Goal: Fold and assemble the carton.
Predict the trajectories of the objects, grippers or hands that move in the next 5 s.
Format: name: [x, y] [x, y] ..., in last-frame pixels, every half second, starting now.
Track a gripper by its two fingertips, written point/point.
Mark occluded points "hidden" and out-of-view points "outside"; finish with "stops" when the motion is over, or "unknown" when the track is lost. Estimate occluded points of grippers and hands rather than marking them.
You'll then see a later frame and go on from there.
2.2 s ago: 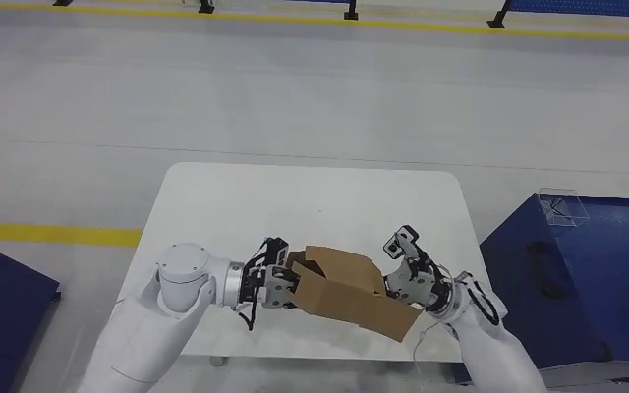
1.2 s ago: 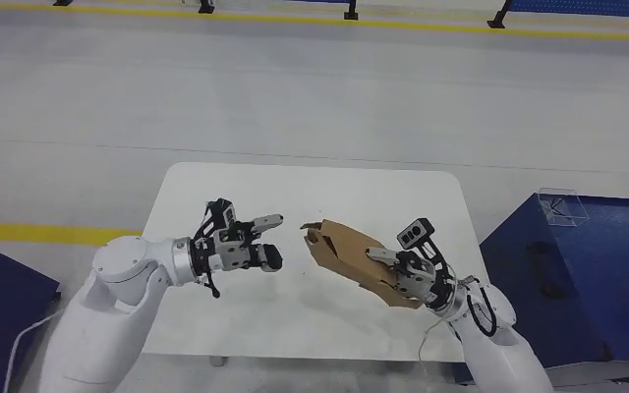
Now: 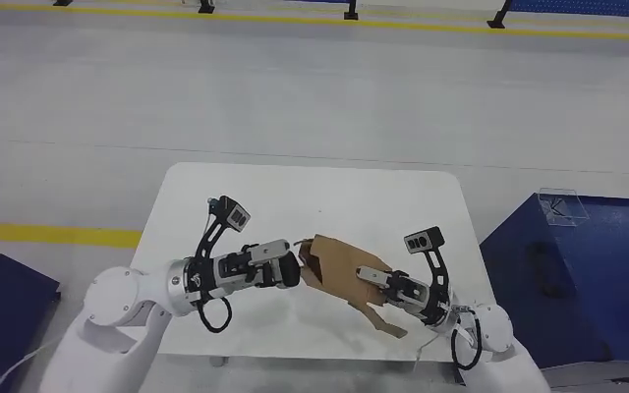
brown cardboard carton: [347, 275] [349, 271] [351, 275] [358, 276] [369, 274] [372, 272] [370, 275] [368, 279] [374, 278] [381, 277] [372, 281]
robot's left gripper: [302, 267]/[283, 244] [298, 258]/[264, 240] [315, 275]/[297, 251] [322, 285]/[319, 257] [314, 280]/[292, 250] [299, 288]/[303, 267] [303, 284]/[317, 263] [311, 289]/[330, 266] [300, 272]/[311, 243] [303, 278]/[314, 251] [311, 297]/[331, 274]
robot's right gripper: [355, 270]/[355, 270] [358, 266]/[358, 266] [357, 273]/[357, 273] [355, 279]/[355, 280] [370, 264]/[369, 265] [381, 247]/[380, 248] [382, 253]/[382, 254] [374, 261]/[373, 262] [380, 266]/[379, 267] [399, 256]/[399, 257] [385, 273]/[384, 274]

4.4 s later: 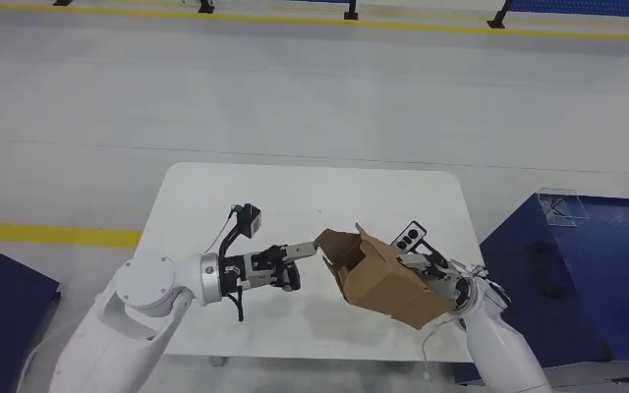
brown cardboard carton: [383, 276] [374, 280] [364, 285] [355, 289] [362, 285] [365, 284] [368, 285] [373, 287] [375, 292] [375, 298] [376, 300]
robot's left gripper: [303, 274]/[314, 245] [310, 293]/[327, 270] [314, 297]/[337, 274] [306, 287]/[325, 264] [311, 296]/[336, 275] [279, 260]/[288, 234] [290, 272]/[310, 250] [284, 272]/[307, 252] [306, 282]/[331, 268] [314, 291]/[341, 279] [318, 296]/[350, 284]
robot's right gripper: [397, 259]/[396, 260] [386, 271]/[386, 271] [378, 270]/[377, 270] [359, 276]/[359, 277] [361, 282]/[361, 283] [359, 259]/[359, 260] [365, 259]/[365, 260] [374, 257]/[374, 258] [373, 261]/[373, 262] [370, 265]/[369, 266] [365, 273]/[365, 274]

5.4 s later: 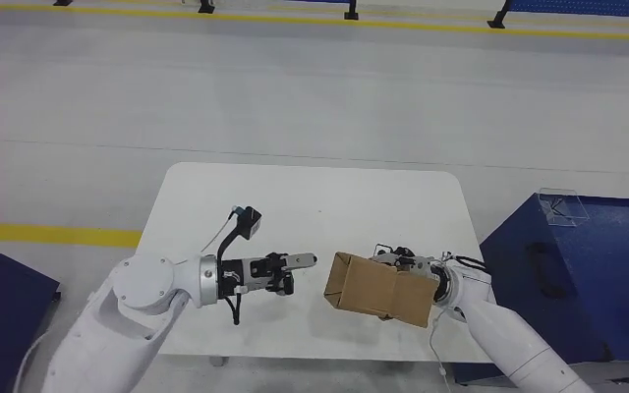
brown cardboard carton: [378, 288] [375, 260] [352, 267] [329, 274] stops
robot's left gripper: [297, 279]/[315, 257] [284, 275]/[292, 249] [284, 275]/[292, 249] [284, 275]/[292, 249] [284, 275]/[292, 249] [284, 275]/[292, 249] [281, 277]/[295, 248] [265, 291]/[314, 273] stops
robot's right gripper: [368, 259]/[367, 260] [365, 235]/[364, 236] [362, 254]/[362, 254] [353, 271]/[338, 272] [389, 205]/[367, 231] [369, 218]/[369, 218] [389, 192]/[368, 243] [372, 214]/[381, 251] [360, 234]/[393, 253] [336, 262]/[378, 263] [331, 269]/[373, 268]

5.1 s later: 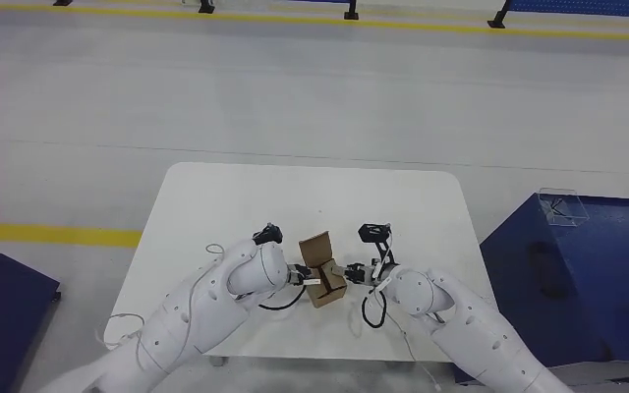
robot's left gripper: [267, 288]/[318, 273] [266, 275]/[317, 255] [241, 238]/[294, 220] [256, 239]/[307, 233] [258, 255]/[310, 249] [258, 266]/[312, 261] [269, 274]/[324, 276] [272, 276]/[327, 278] [272, 276]/[327, 278] [272, 279]/[327, 281] [272, 276]/[327, 276]
robot's right gripper: [330, 269]/[372, 269] [326, 262]/[366, 264] [344, 299]/[383, 292] [344, 298]/[385, 291] [347, 282]/[389, 277] [348, 296]/[390, 288] [350, 285]/[392, 279] [353, 271]/[391, 269] [343, 288]/[382, 283] [339, 286]/[378, 283] [338, 285]/[377, 281]

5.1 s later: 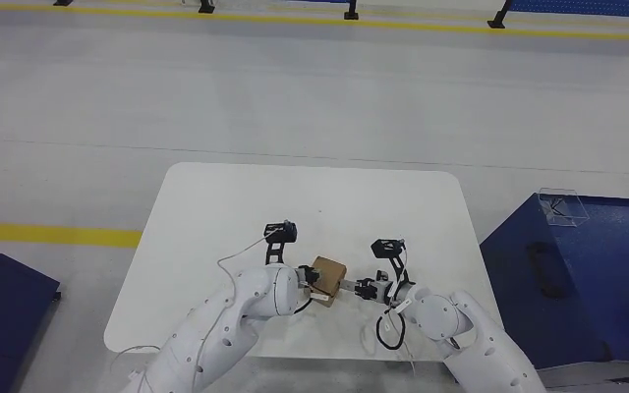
brown cardboard carton: [326, 281] [324, 279] [322, 278] [320, 277] [320, 277] [320, 277] [320, 277] [319, 277] [315, 277] [312, 275] [314, 271]
robot's left gripper: [271, 274]/[325, 273] [275, 275]/[330, 275] [276, 276]/[330, 276] [275, 271]/[330, 271] [278, 272]/[334, 271] [295, 230]/[328, 270] [304, 232]/[328, 275] [304, 245]/[308, 297] [302, 248]/[303, 299] [304, 248]/[305, 298] [309, 257]/[310, 290]
robot's right gripper: [338, 284]/[377, 281] [336, 281]/[374, 279] [336, 274]/[373, 272] [334, 270]/[372, 270] [335, 262]/[373, 266] [355, 258]/[393, 264] [356, 259]/[395, 266] [344, 269]/[386, 264] [327, 259]/[370, 252] [326, 256]/[368, 250] [329, 253]/[371, 249]

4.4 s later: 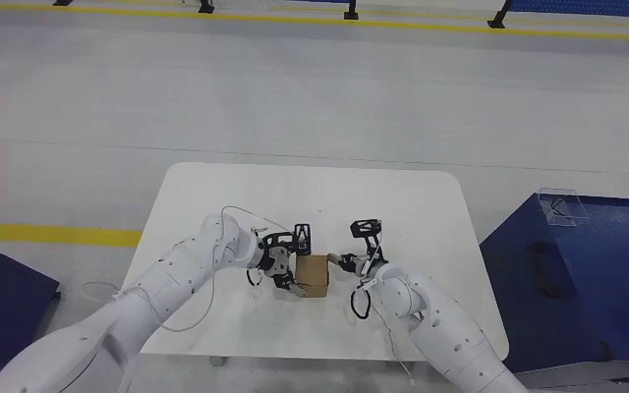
brown cardboard carton: [312, 276] [314, 272] [316, 268] [331, 273] [316, 281] [317, 299] stops
robot's left gripper: [303, 247]/[304, 298] [308, 256]/[308, 291] [310, 250]/[312, 282] [323, 255]/[327, 284] [301, 270]/[314, 276] [276, 229]/[296, 243] [312, 241]/[325, 282] [320, 242]/[331, 291] [311, 269]/[323, 331] [301, 279]/[320, 337] [303, 277]/[323, 331]
robot's right gripper: [326, 257]/[368, 251] [328, 254]/[370, 249] [333, 248]/[375, 245] [355, 234]/[394, 240] [356, 237]/[393, 244] [349, 240]/[386, 245] [340, 245]/[378, 248] [337, 248]/[375, 250] stops

